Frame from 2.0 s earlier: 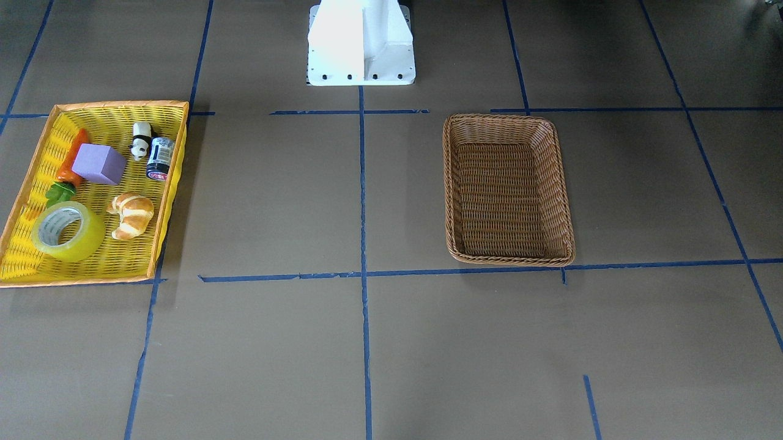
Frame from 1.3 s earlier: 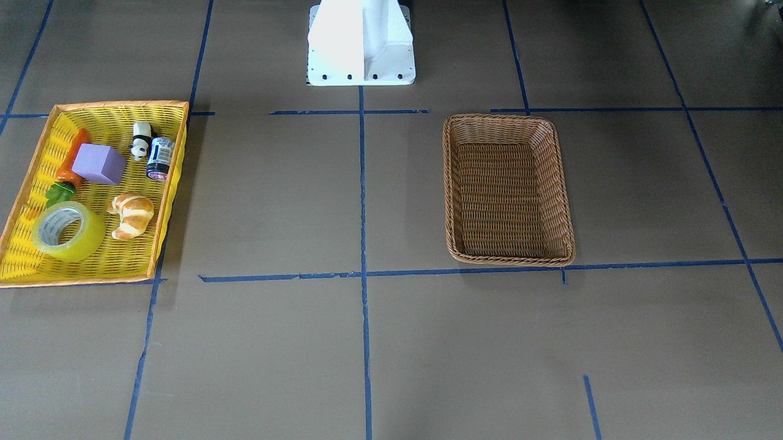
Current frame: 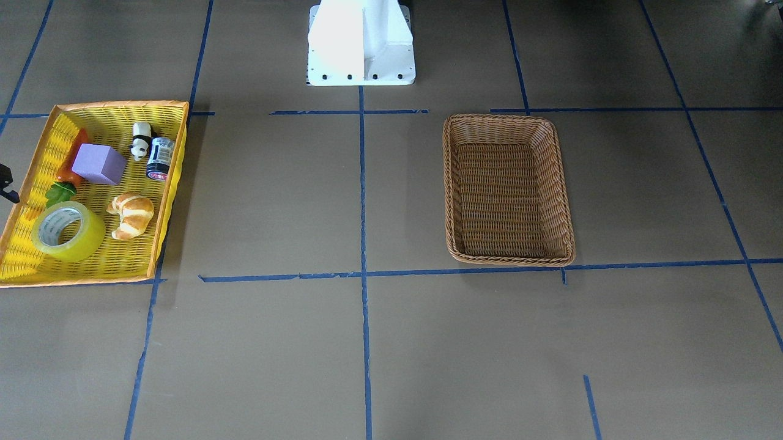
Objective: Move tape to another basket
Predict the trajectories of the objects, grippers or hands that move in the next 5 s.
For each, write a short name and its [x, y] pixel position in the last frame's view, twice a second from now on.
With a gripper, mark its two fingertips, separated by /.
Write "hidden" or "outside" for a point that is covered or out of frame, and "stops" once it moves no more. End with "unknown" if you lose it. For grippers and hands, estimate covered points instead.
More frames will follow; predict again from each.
yellow tape roll: [69, 231] [69, 231] [69, 231] [70, 231] [72, 232] [73, 232] [71, 233] [65, 231] [58, 229] [86, 210] [121, 188]
robot's left gripper: outside outside outside outside outside outside outside outside outside outside/[771, 149] [744, 167]/[701, 149]
robot's right gripper: [16, 200]/outside [49, 223]/[1, 249] [64, 229]/[18, 254] [63, 229]/[18, 253] [66, 232]/[28, 253] [61, 240]/[45, 249] [56, 242]/[47, 247] [36, 243]/[27, 248] [37, 239]/[27, 243] [66, 231]/[56, 234] [114, 214]/[106, 218]

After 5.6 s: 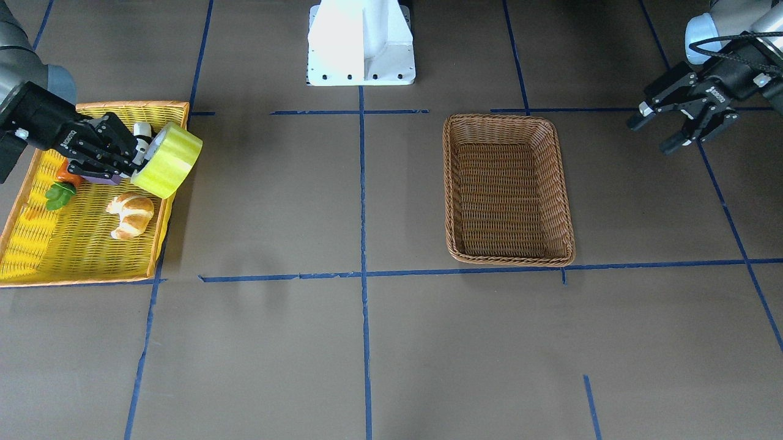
yellow tape roll: [166, 160] [199, 109] [230, 65] [257, 36] [284, 7] [301, 6] [318, 4] [329, 3] [334, 3] [339, 2] [342, 2]
robot's left gripper: [636, 147]/[609, 124] [534, 105]/[512, 75] [460, 48]/[442, 4] [410, 6]/outside outside outside outside outside outside outside outside
robot's right gripper: [166, 166]/[161, 172] [199, 128]/[196, 136] [236, 84]/[236, 93] [274, 35]/[274, 46] [293, 15]/[294, 26] [310, 8]/[311, 19] [328, 3]/[329, 14] [337, 1]/[338, 12] outside/[341, 11] outside/[346, 7] outside/[350, 5]

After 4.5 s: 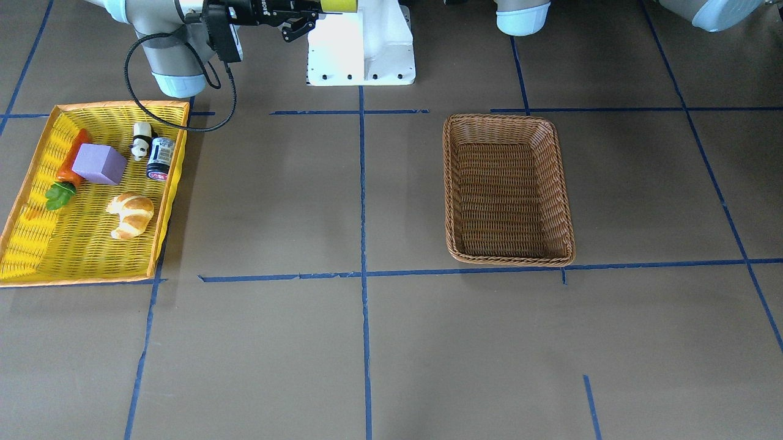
yellow tape roll: [339, 2] [342, 2] [345, 1] [347, 1] [349, 0] hidden [393, 23] [434, 89] [467, 135] [493, 164] [506, 182]
robot's left gripper: outside outside outside outside outside outside [370, 9]/outside [407, 88]/[401, 83] [451, 140]/[443, 138] [482, 170]/[473, 169] [489, 179]/[475, 178]
robot's right gripper: outside/[346, 7] outside/[350, 5] outside/[351, 4] outside/[352, 9] outside/[343, 25] outside/[318, 31] [289, 64]/[273, 99] [251, 146]/[214, 158] [202, 166]/[153, 175] [133, 166]/[78, 181] [109, 161]/[53, 177]

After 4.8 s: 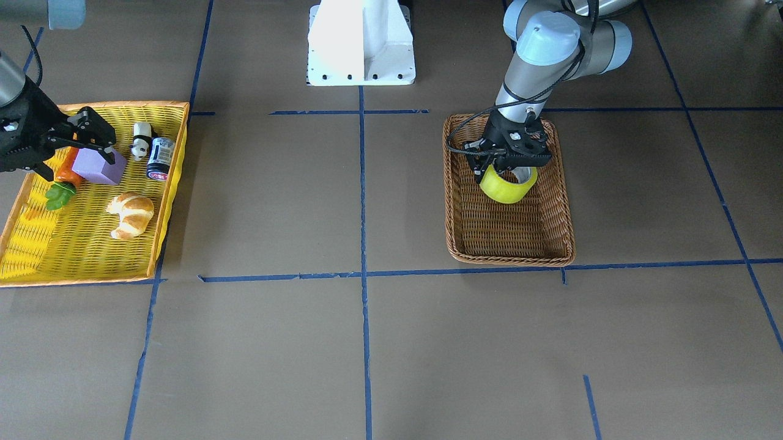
robot's left gripper: [485, 178]/[477, 178] [506, 180]/[476, 176] [605, 190]/[561, 177] [759, 180]/[709, 165] outside/[781, 142] outside outside stops
robot's right gripper: [114, 162]/[57, 178] [100, 158]/[43, 175] [19, 149]/outside outside outside stops

